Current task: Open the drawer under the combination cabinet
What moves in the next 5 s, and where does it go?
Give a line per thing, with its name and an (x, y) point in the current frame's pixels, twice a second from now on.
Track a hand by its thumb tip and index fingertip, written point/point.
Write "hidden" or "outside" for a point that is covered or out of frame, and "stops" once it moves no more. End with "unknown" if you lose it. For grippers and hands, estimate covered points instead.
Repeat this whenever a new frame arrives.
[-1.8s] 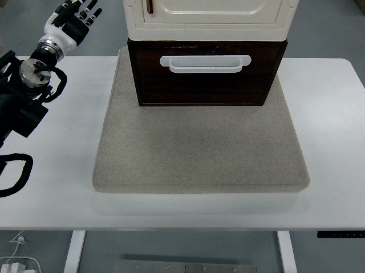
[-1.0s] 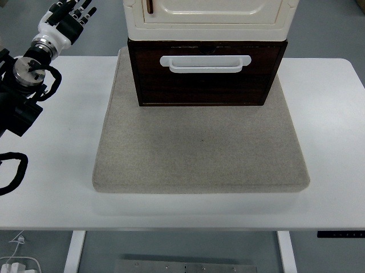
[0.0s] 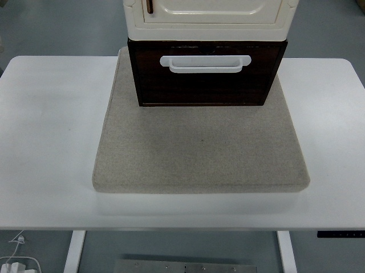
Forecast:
black and white robot hand: outside outside outside (61, 96)/(73, 55) (74, 120)/(95, 76) (94, 119)/(121, 72) (117, 103)/(149, 53) (136, 96)/(171, 45) (153, 100)/(186, 53) (168, 99)/(204, 53) (180, 97)/(216, 52)

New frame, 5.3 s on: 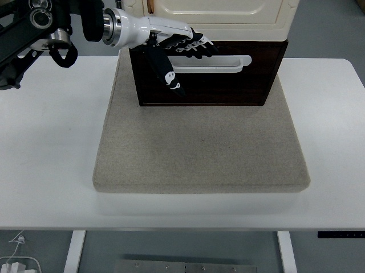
black and white robot hand: (185, 96)/(218, 52) (186, 89)/(217, 48) (183, 90)/(213, 50) (195, 100)/(224, 61) (201, 96)/(228, 55) (202, 97)/(228, 56) (199, 97)/(225, 57) (199, 99)/(224, 59) (201, 101)/(225, 61) (202, 102)/(226, 63) (202, 103)/(228, 63)

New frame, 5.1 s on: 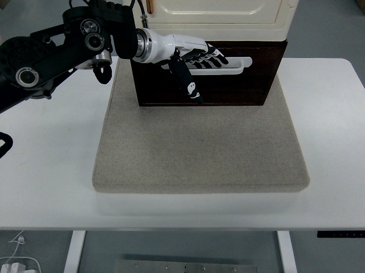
dark wooden drawer with white handle: (207, 63) (207, 64) (207, 67) (208, 68) (208, 68) (208, 68) (208, 68) (208, 69) (208, 71) (208, 73) (208, 74)
black and white robot hand: (202, 103)/(228, 63) (201, 106)/(228, 66) (201, 109)/(230, 69) (200, 111)/(230, 71) (199, 112)/(230, 72) (198, 111)/(229, 71) (198, 110)/(226, 70) (197, 114)/(226, 74) (196, 116)/(228, 77) (195, 119)/(229, 80) (192, 120)/(226, 81)

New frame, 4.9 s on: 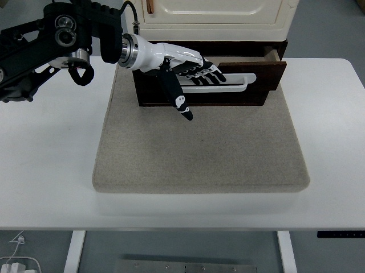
black and white robot hand: (192, 120)/(226, 81) (192, 122)/(227, 84) (193, 122)/(228, 84) (193, 122)/(229, 83) (193, 124)/(229, 85) (195, 123)/(232, 84) (196, 121)/(232, 81) (196, 121)/(230, 81) (197, 123)/(231, 84) (200, 122)/(236, 82) (206, 112)/(245, 70)

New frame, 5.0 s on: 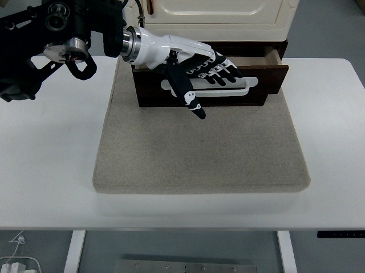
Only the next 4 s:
black and white robot hand: (204, 118)/(242, 77) (230, 47)/(274, 2) outside outside outside outside (60, 0)/(62, 0) (56, 1)/(58, 0) (72, 4)/(76, 0)

